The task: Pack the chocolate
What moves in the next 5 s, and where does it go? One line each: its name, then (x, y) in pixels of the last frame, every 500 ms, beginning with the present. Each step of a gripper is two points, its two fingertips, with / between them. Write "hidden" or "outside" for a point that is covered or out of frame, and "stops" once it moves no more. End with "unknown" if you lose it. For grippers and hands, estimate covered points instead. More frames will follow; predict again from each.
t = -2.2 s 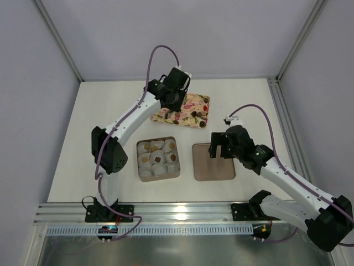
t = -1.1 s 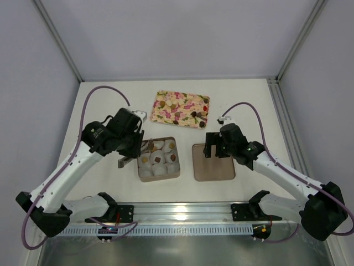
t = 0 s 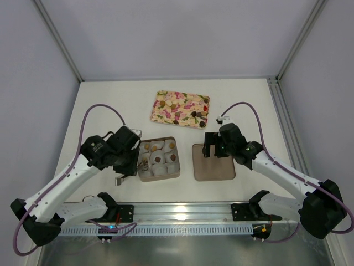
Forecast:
metal tongs: (132, 172) (132, 174) (132, 176) (132, 176) (133, 176) (134, 172) (141, 156) (165, 132) (185, 113) stops
round brown chocolate: (145, 164) (145, 166) (144, 170) (144, 171) stops
robot's left gripper: (131, 173)/(135, 174) (132, 174)/(136, 175) (131, 176)/(136, 176) (131, 176)/(136, 177) (131, 176)/(137, 177) (131, 175)/(137, 176) (139, 157)/(145, 158) (166, 122)/(175, 124) (178, 112)/(186, 115) (182, 112)/(189, 114) (182, 115)/(189, 117)
robot's right gripper: (203, 151)/(221, 149) (203, 152)/(221, 150) (203, 152)/(221, 150) (203, 152)/(222, 151) (203, 152)/(222, 150) (203, 152)/(222, 151) (204, 152)/(222, 151) (208, 149)/(226, 148) (213, 149)/(232, 149) stops

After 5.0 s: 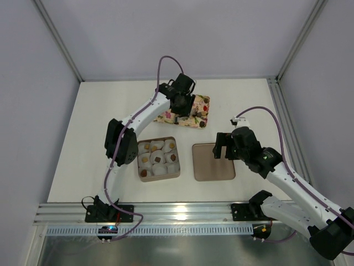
metal tongs: (185, 116) (185, 117) (185, 120) (184, 120) (184, 116) (183, 117) (184, 117) (184, 117) (183, 115) (179, 111) (164, 123)
round dark chocolate: (194, 114) (194, 114) (194, 114) (194, 114) (192, 115) (192, 115) (192, 115) (192, 115) (191, 113) (188, 110) (176, 118)
robot's left gripper: (182, 115)/(189, 117) (182, 116)/(188, 118) (184, 120)/(188, 122) (182, 121)/(186, 122) (181, 118)/(186, 120) (179, 119)/(185, 121) (179, 119)/(186, 122) (181, 120)/(185, 122) (181, 119)/(184, 121) (178, 112)/(182, 113) (162, 123)/(166, 125)

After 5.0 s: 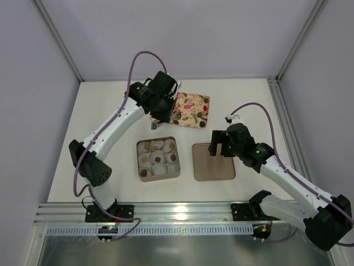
metal tongs: (165, 120) (147, 148) (141, 169) (141, 174) (142, 174) (143, 172) (143, 165) (141, 153) (124, 121) (114, 119) (112, 120)
round dark chocolate: (177, 115) (161, 142) (157, 162) (156, 169) stops
robot's left gripper: (165, 120)/(169, 122) (146, 147)/(150, 148) (140, 169)/(144, 171) (139, 174)/(143, 176) (140, 174)/(145, 176) (141, 173)/(147, 176) (142, 166)/(148, 168) (140, 157)/(147, 160) (120, 120)/(128, 119) (111, 119)/(117, 116) (108, 123)/(117, 120)

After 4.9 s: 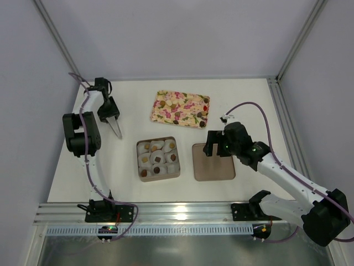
square bronze lid: (213, 162) (213, 162) (213, 162) (213, 162) (212, 161) (210, 152) (214, 156) (215, 155) (216, 150) (217, 149) (210, 147)
robot's left gripper: (108, 122)/(117, 119) (106, 124)/(120, 118) (104, 119)/(119, 112) (138, 102)/(157, 98) (181, 140)/(197, 143) (184, 145)/(200, 147) (187, 136)/(203, 136) (191, 144)/(205, 145) (195, 147)/(208, 147) (204, 149)/(207, 148) (204, 145)/(205, 145)
robot's right gripper: (204, 150)/(222, 149) (206, 150)/(224, 149) (211, 150)/(230, 150) (223, 155)/(238, 159) (228, 156)/(232, 158) (229, 156)/(230, 156) (235, 158)/(235, 159) (236, 157)/(237, 157) (237, 153)/(237, 153) (236, 153)/(237, 153) (231, 149)/(243, 155)

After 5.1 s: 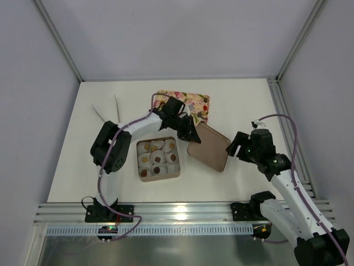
square bronze lid: (209, 147) (203, 142) (199, 139) (198, 138) (192, 137) (183, 137) (175, 137) (154, 149) (152, 152) (154, 153) (158, 153)
robot's left gripper: (199, 142)/(200, 142) (191, 140)/(191, 139) (189, 135)/(190, 135) (188, 134)/(189, 134) (181, 135)/(193, 129) (155, 99)/(170, 91) (124, 98)/(142, 90) (121, 141)/(138, 134) (124, 146)/(141, 139) (128, 151)/(144, 144) (132, 156)/(148, 150)
robot's right gripper: (227, 149)/(240, 154) (195, 158)/(210, 150) (193, 158)/(203, 150) (197, 152)/(200, 149) (199, 148)/(200, 146) (200, 151)/(201, 149) (180, 142)/(182, 141) (161, 151)/(162, 151) (159, 152)/(160, 153) (161, 153)/(162, 153) (165, 152)/(166, 152)

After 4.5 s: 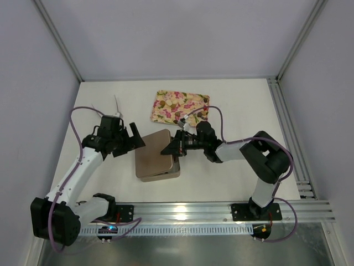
square bronze lid: (154, 154) (158, 153) (162, 153) (166, 153) (169, 153) (171, 153) stops
square tin with paper cups: (158, 159) (161, 158) (164, 158) (167, 157) (169, 157) (171, 156) stops
robot's left gripper: (128, 151)/(144, 144) (132, 156)/(148, 150) (137, 159)/(153, 153) (140, 159)/(155, 154) (141, 159)/(157, 154) (144, 158)/(160, 153) (145, 157)/(161, 152) (149, 157)/(166, 152) (151, 155)/(168, 151) stops
robot's right gripper: (161, 153)/(162, 153) (165, 152)/(166, 152) (170, 152)/(171, 153) (176, 152)/(177, 155) (183, 152)/(184, 155) (189, 151)/(191, 154) (193, 152)/(196, 155) (190, 152)/(197, 156) (185, 155)/(194, 157) (183, 159)/(193, 160) (184, 159)/(193, 160)

